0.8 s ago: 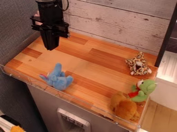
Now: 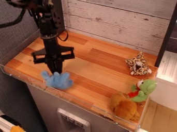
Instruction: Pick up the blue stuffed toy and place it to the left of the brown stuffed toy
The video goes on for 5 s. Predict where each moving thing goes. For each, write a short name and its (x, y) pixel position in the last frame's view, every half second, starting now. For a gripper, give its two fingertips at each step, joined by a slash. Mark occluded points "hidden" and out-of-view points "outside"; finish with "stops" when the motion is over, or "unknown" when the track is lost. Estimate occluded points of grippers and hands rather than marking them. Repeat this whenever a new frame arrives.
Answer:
blue stuffed toy: (58, 80) (56, 78) (54, 78) (56, 77) (58, 64) (58, 47) (71, 41) (90, 42) (94, 67) (91, 84) (89, 91)
black robot gripper: (54, 75)/(59, 75) (47, 77)/(66, 75) (46, 76)/(62, 76) (49, 73)/(61, 74) (50, 60)/(65, 62) (52, 44)/(70, 50) (66, 39)/(83, 45) (84, 39)/(98, 41) (88, 63)/(100, 65) (87, 80)/(99, 84) (80, 80)/(98, 85)

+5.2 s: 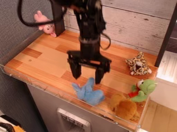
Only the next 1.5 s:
black robot gripper: (76, 79)/(98, 84) (68, 50)/(89, 55) (58, 29)/(75, 33) (49, 19)/(65, 20)

